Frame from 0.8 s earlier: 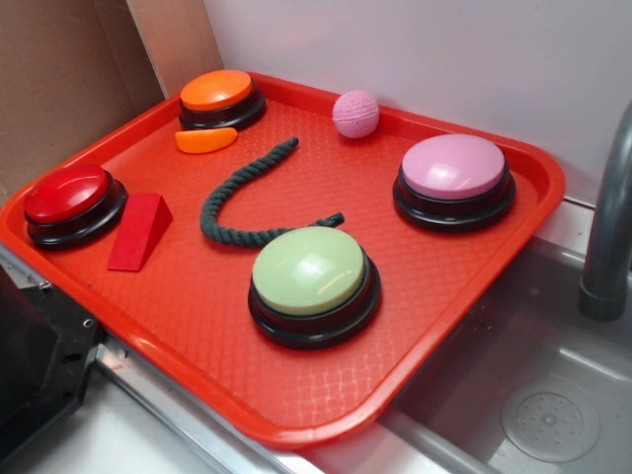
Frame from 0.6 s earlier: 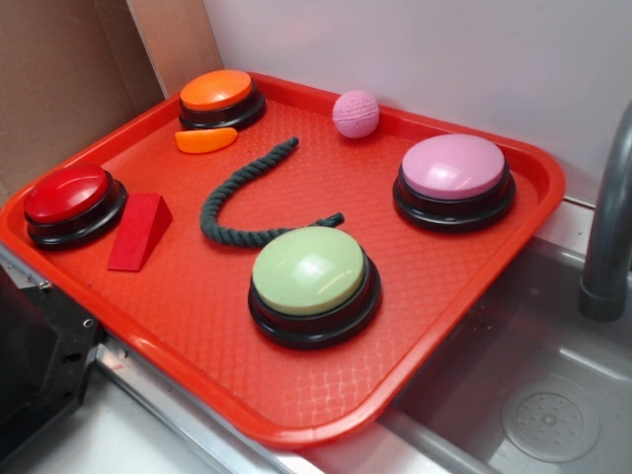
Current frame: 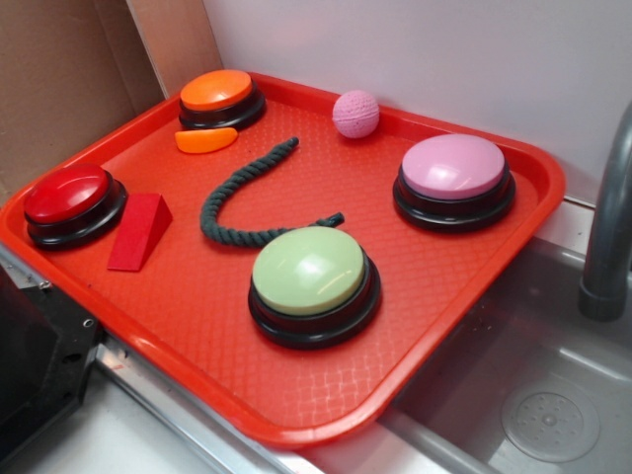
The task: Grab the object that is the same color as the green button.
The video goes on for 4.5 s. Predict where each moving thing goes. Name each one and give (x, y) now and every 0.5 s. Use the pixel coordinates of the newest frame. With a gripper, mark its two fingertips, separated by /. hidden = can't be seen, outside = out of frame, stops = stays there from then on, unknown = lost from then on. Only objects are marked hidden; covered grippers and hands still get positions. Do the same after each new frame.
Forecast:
dark green rope: (213, 207) (213, 207) (213, 207) (213, 207) (213, 207) (213, 207) (213, 207) (205, 203) (197, 199) (152, 129)
black robot gripper: outside outside (117, 21)/(167, 37) (117, 36)/(168, 51) (138, 74)/(186, 91) (172, 123)/(213, 142) (206, 172)/(241, 194) (206, 171)/(231, 186) (205, 170)/(221, 179) (161, 72)/(175, 80)

